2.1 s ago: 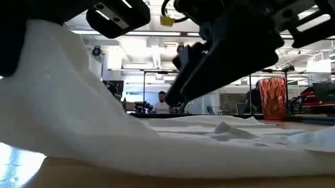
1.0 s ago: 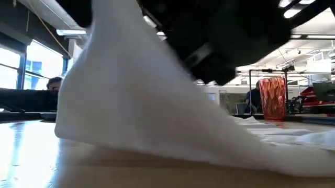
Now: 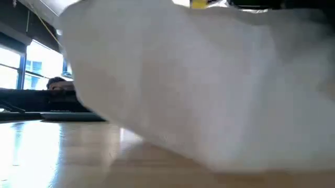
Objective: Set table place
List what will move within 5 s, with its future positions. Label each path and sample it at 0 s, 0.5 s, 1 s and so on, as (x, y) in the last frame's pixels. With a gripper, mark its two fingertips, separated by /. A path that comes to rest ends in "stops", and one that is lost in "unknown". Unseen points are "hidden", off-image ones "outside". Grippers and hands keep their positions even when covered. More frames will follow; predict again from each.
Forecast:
white cloth napkin: (207, 86) (201, 86) (181, 90) (217, 125) (230, 129) (232, 128) (234, 129) (236, 130) (236, 127) (231, 105) (222, 97)
left gripper: outside outside outside (142, 33)/(138, 31) (225, 87)/(200, 92) (238, 92)/(211, 99) (229, 81)/(204, 90) (219, 71)/(198, 80) outside outside (63, 5)/(139, 9)

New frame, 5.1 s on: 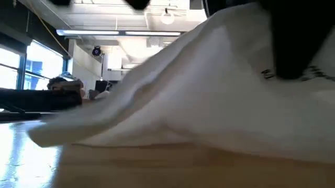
white cloth napkin: (220, 97) (223, 106) (216, 109) (201, 113) (206, 114) (234, 110) (242, 107) (247, 106) (247, 94) (223, 63) (199, 63)
left gripper: (63, 5)/(139, 9) outside outside outside outside outside (87, 92)/(98, 52) (95, 161)/(119, 135) (111, 154)/(118, 146) outside outside
right gripper: (288, 79)/(289, 76) (288, 97)/(289, 94) (270, 99)/(272, 96) (226, 102)/(229, 100) (233, 105)/(236, 103) (300, 103)/(302, 100) (319, 98)/(320, 95) (328, 93)/(329, 90) (319, 83)/(321, 79) outside outside

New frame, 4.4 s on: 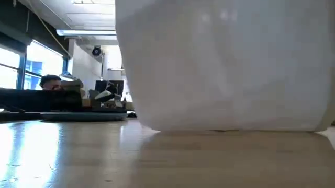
white cloth napkin: (228, 63) (204, 63) (187, 62) (193, 57) (185, 58) (173, 69) (176, 100) (194, 118) (202, 126) (204, 133) (204, 140)
left gripper: outside outside outside outside (104, 6)/(107, 5) outside (119, 14)/(123, 13) (136, 62)/(140, 60) (144, 84)/(148, 82) (145, 84)/(149, 82) (138, 93)/(142, 91)
right gripper: outside outside outside (223, 7)/(227, 6) (240, 20)/(243, 18) outside (263, 65)/(266, 62) (250, 91)/(253, 89) (250, 107)/(253, 105) (261, 103)/(262, 98) (273, 95)/(264, 93)

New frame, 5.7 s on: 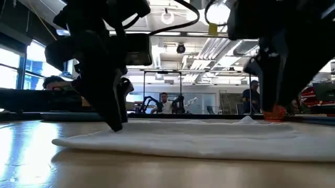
white cloth napkin: (203, 140) (200, 140) (202, 132) (194, 112) (184, 107) (196, 119) (207, 131) (207, 131) (170, 132) (65, 135) (29, 125)
left gripper: (116, 132)/(121, 129) (114, 132)/(119, 129) (117, 116)/(122, 113) (119, 85)/(122, 83) (124, 77)/(128, 75) (151, 76)/(154, 74) (177, 76)/(180, 74) (204, 107)/(209, 104) (170, 132)/(180, 130) (18, 137)/(30, 135) outside
right gripper: (282, 106)/(267, 111) (275, 132)/(264, 127) (264, 123)/(258, 117) (247, 98)/(245, 95) (242, 76)/(240, 74) (263, 44)/(264, 43) (284, 12)/(287, 12) outside outside (321, 11)/(318, 8) (318, 15)/(316, 13)

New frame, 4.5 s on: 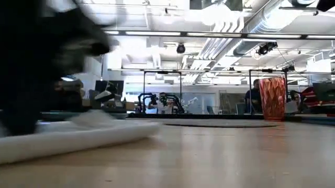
white cloth napkin: (65, 135) (29, 125) (22, 124) (16, 123) (9, 122) (13, 121) (20, 121) stops
round gray woven placemat: (214, 123) (214, 123) (214, 123) (214, 123) (214, 123) (214, 123) (214, 123) (213, 124) (210, 128) (209, 133) (211, 140)
right gripper: (321, 11)/(318, 8) (318, 15)/(316, 13) (293, 23)/(290, 21) (267, 31)/(264, 29) (242, 39)/(239, 37) (240, 38)/(237, 36) (234, 40)/(230, 37) (210, 69)/(205, 67) (202, 103)/(197, 102) (197, 120)/(191, 118) (198, 65)/(193, 63)

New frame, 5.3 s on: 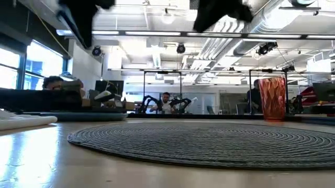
blue plate: (84, 116) (84, 116) (84, 116) (84, 116) (86, 117) (99, 118) (111, 118) (109, 117) (106, 109) (158, 81) (225, 105)
left gripper: (86, 49)/(90, 46) (96, 107)/(100, 105) (143, 79)/(151, 70) (116, 28)/(119, 20) (87, 86)/(94, 84) (118, 102)/(124, 102) (109, 83)/(114, 82) (69, 117)/(76, 114) (90, 107)/(93, 105) (108, 49)/(111, 46) (105, 50)/(108, 48)
right gripper: (198, 32)/(194, 30) outside outside (183, 38)/(176, 32) (162, 82)/(154, 73) (177, 92)/(169, 85) (172, 102)/(163, 95) (164, 116)/(153, 109) (157, 110)/(150, 109) (200, 83)/(196, 77) (254, 101)/(253, 93)

